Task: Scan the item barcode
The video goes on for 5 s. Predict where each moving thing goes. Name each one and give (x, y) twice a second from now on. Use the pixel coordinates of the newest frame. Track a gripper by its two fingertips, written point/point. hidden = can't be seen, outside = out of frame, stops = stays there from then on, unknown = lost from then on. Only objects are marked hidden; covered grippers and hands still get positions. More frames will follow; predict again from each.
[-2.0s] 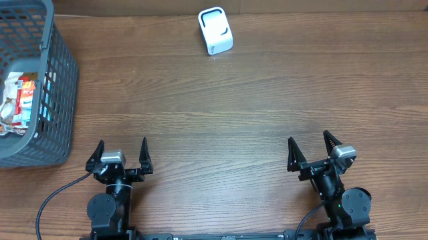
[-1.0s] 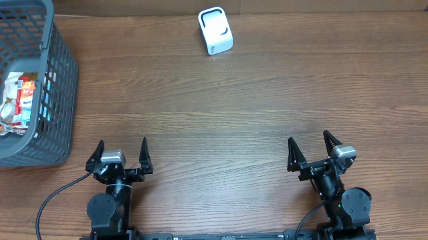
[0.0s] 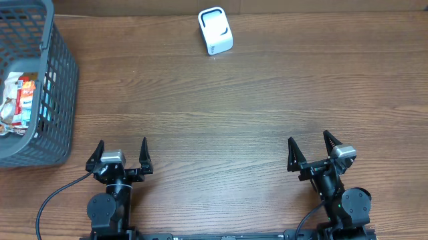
robot's left gripper: (106, 142)/(142, 140) (106, 142)/(142, 140) (106, 142)/(142, 140) (105, 142)/(141, 140) (115, 150)/(151, 152) (103, 149)/(145, 153) (92, 93)/(137, 96) (27, 40)/(76, 37) outside/(3, 66) outside/(32, 85) (29, 100)/(58, 94)

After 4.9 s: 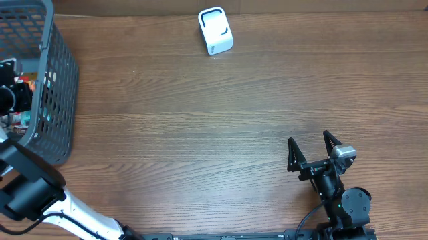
teal wipes packet: (35, 108) (35, 108) (35, 107) (35, 104) (0, 70) (41, 52) (137, 78) (191, 112) (226, 133) stops
small orange tissue pack: (28, 93) (28, 93) (28, 93) (29, 92) hidden (27, 37) (122, 55) hidden hidden hidden hidden
robot's left gripper: (26, 101)/(55, 94) (34, 108)/(63, 101) (40, 109)/(59, 104) (40, 106)/(54, 103) outside (33, 58)/(57, 53) (138, 82)/(158, 82) (192, 125)/(209, 125) (220, 136)/(235, 137) (212, 136)/(244, 137) (216, 121)/(250, 125)

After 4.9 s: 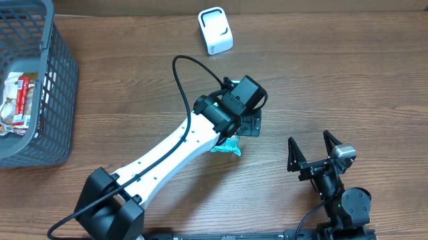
robot's left gripper: (218, 120)/(252, 123) (217, 122)/(244, 125) (215, 119)/(242, 122) (218, 118)/(240, 120) (219, 117)/(239, 119) (216, 121)/(233, 122) (214, 117)/(232, 122) (222, 120)/(240, 126) (226, 122)/(238, 125) (224, 125)/(235, 128) (218, 127)/(227, 129)

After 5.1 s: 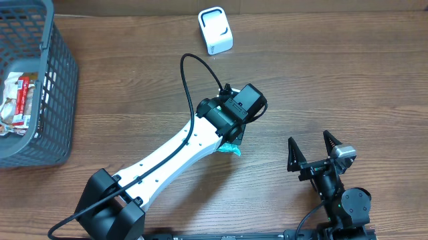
teal wipes packet: (227, 133) (227, 133) (227, 133) (227, 133) (227, 133) (227, 133) (227, 133) (227, 133) (224, 131) (206, 125) (188, 118)
robot's left gripper: (218, 127)/(226, 129) (222, 129)/(222, 129) (211, 126)/(211, 126) (201, 124)/(201, 124) (200, 116)/(225, 118) (206, 129)/(236, 133) (212, 135)/(243, 140) (215, 137)/(240, 141) (219, 136)/(236, 139) (222, 126)/(239, 128) (178, 116)/(196, 115)

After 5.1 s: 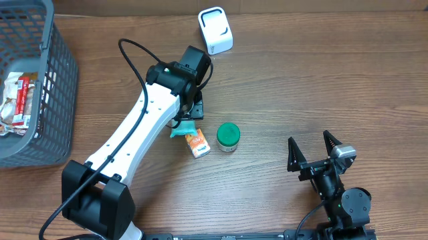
teal wipes packet: (185, 117) (183, 117) (182, 117) (181, 117) (181, 117) (181, 117) (186, 119) (193, 123) stops
small orange tissue pack: (198, 143) (198, 144) (198, 144) (199, 144) (201, 144) (203, 145) (208, 148) (213, 153) stops
robot's left gripper: (173, 115)/(194, 114) (171, 120)/(193, 118) (182, 147)/(199, 144) (192, 148)/(209, 145) (188, 141)/(208, 139) (160, 96)/(181, 92) (175, 125)/(192, 124) (171, 113)/(193, 112) (14, 13)/outside outside/(7, 65) (12, 106)/(44, 96)

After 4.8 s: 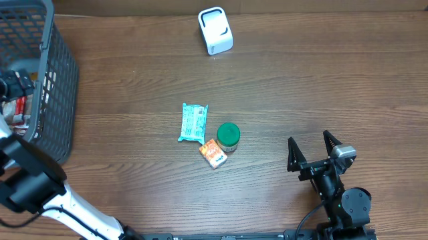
beige and brown snack pouch: (23, 104) (19, 102) (16, 100) (41, 68) (128, 109) (158, 138) stops
red stick packet: (21, 101) (19, 100) (18, 99) hidden (127, 107) (156, 136) stops
robot's left gripper: outside/(29, 83) (26, 112)/(46, 106) (24, 101)/(26, 100) (8, 47)/(11, 45) (141, 115)/(144, 114) (161, 143)/(163, 143) (162, 144)/(164, 144) (164, 143)/(165, 143) (157, 146)/(178, 142) (147, 128)/(177, 123) (115, 111)/(148, 100)

